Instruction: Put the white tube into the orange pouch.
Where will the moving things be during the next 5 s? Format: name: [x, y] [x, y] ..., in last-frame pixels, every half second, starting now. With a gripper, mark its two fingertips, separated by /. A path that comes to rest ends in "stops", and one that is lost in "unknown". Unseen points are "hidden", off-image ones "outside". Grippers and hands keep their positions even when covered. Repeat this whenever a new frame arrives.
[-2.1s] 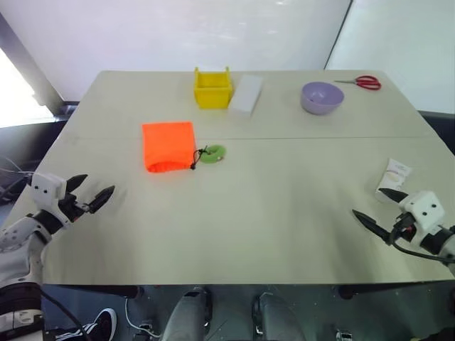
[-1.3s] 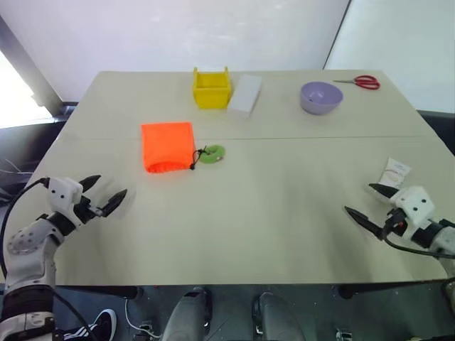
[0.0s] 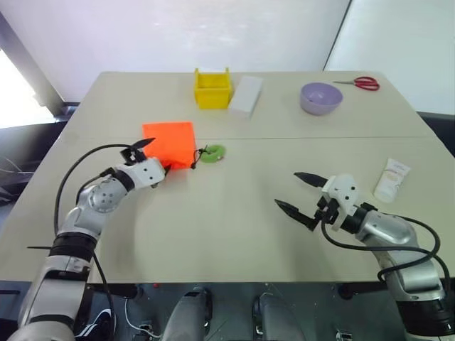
orange drawstring pouch: [168, 146] [168, 146] [171, 146] [174, 145] [173, 145] [172, 146] [184, 154] [188, 161] [191, 166] [193, 167] [195, 168]
green ring: [212, 153] [212, 153] [212, 153] [212, 153] [210, 153] [209, 155] [205, 161] [208, 166] [210, 169] hidden hidden
left gripper: [156, 137]/[172, 163] [164, 134]/[177, 163] [177, 144]/[183, 159] [189, 152]/[188, 155] [187, 150]/[185, 153] [186, 139]/[184, 143] [199, 134]/[194, 145] [197, 153]/[193, 164] [198, 166]/[193, 175] [205, 166]/[200, 175] [209, 167]/[205, 175]
right gripper: [294, 173]/[274, 199] [280, 170]/[261, 198] [279, 170]/[260, 196] [281, 170]/[261, 196] [282, 169]/[263, 196] [282, 169]/[263, 196] [284, 170]/[265, 197] [290, 173]/[271, 199] [306, 174]/[287, 198] [359, 171]/[338, 185] [398, 172]/[370, 178]

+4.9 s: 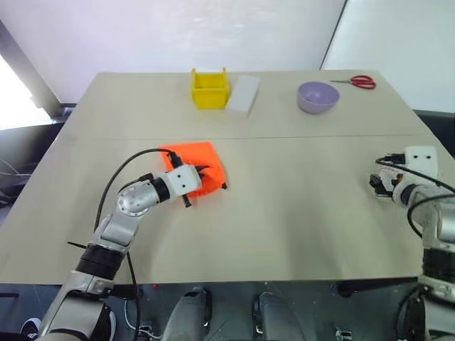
orange drawstring pouch: [195, 168] [193, 168] [195, 168] [193, 168] [195, 168] [195, 166] [197, 162] [196, 158] [192, 157] stops
white tube: [388, 178] [387, 178] [390, 178] [343, 152] [249, 205] [218, 201] [209, 181] [208, 169] hidden hidden hidden
left gripper: [209, 166]/[205, 175] [209, 168]/[204, 177] [209, 166]/[205, 175] [208, 166]/[204, 175] [211, 167]/[207, 176] [216, 169]/[212, 177] [217, 176]/[215, 184] [218, 176]/[218, 183] [220, 171]/[218, 178] [218, 171]/[217, 179] [216, 172]/[216, 180]
right gripper: [398, 170]/[370, 177] [400, 178]/[368, 184] [392, 180]/[372, 187] [353, 164]/[333, 172] [268, 214]/[253, 232] [238, 208]/[224, 225] [224, 186]/[212, 201] [217, 172]/[207, 186] [207, 170]/[200, 183] [201, 167]/[196, 180] [206, 167]/[200, 181]

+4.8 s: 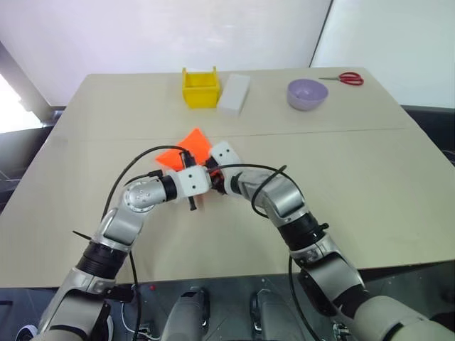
orange drawstring pouch: [189, 156] [190, 158] [191, 159] [191, 160] [191, 160] [190, 161] [189, 161] [192, 161] [204, 167] [208, 171] [208, 172]
white tube: hidden hidden hidden [198, 166] [198, 166] [197, 166] [197, 166] [199, 167] hidden hidden [211, 178]
green ring: hidden hidden hidden hidden hidden hidden hidden [213, 161] [226, 167] [239, 179] [246, 187]
left gripper: [218, 171]/[217, 179] [214, 174]/[214, 181] [210, 177]/[212, 183] [205, 178]/[208, 185] [207, 179]/[210, 184] [209, 179]/[211, 184] [209, 180]/[212, 184] [210, 181]/[214, 184] [217, 190]/[224, 194] [219, 193]/[224, 197] [218, 193]/[221, 198]
right gripper: [199, 166]/[195, 178] [218, 170]/[208, 185] [236, 174]/[221, 191] [247, 174]/[230, 190] [228, 166]/[223, 173] [219, 164]/[218, 168] [220, 166]/[219, 169] [229, 166]/[228, 169] [241, 166]/[241, 168] [251, 184]/[242, 189] [267, 185]/[249, 191]

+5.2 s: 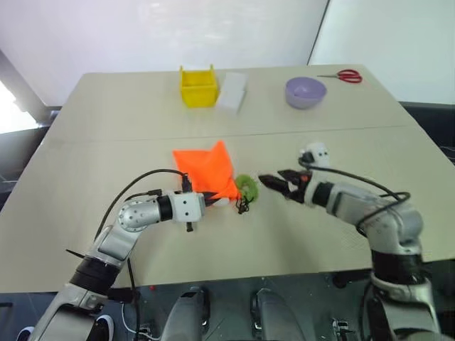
green ring: [245, 188] [248, 188] [252, 186] [290, 173] [298, 172] [296, 167] [291, 162] [287, 162] [287, 160] [287, 158] [333, 128]
left gripper: [218, 193]/[221, 198] [219, 195]/[223, 200] [219, 195]/[224, 200] [219, 194]/[225, 198] [220, 183]/[229, 202] [213, 163]/[225, 190] [251, 159]/[262, 187] [264, 173]/[274, 199] [265, 178]/[271, 193] [264, 181]/[267, 188] [245, 186]/[246, 193]
right gripper: [277, 172]/[257, 177] [261, 174]/[245, 184] [255, 180]/[250, 185] [291, 168]/[289, 171] [299, 166]/[298, 169] [297, 161]/[296, 163] [292, 156]/[291, 159] [288, 156]/[287, 158] [288, 154]/[286, 157] [288, 152]/[287, 155] [338, 122]/[336, 125]

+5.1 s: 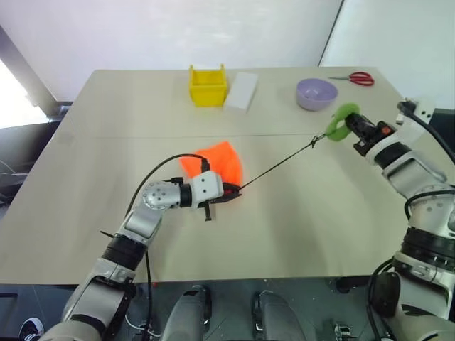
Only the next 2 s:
green ring: [343, 122] [338, 136] [315, 161] [278, 167] [282, 167]
left gripper: [241, 187]/[242, 194] [237, 193]/[238, 200] [232, 202]/[232, 213] [213, 169]/[223, 198] [139, 185]/[158, 202]
right gripper: [348, 116]/[346, 119] [342, 130]/[339, 134] [318, 155]/[316, 158] [321, 167]/[299, 176] [318, 197]/[299, 220]

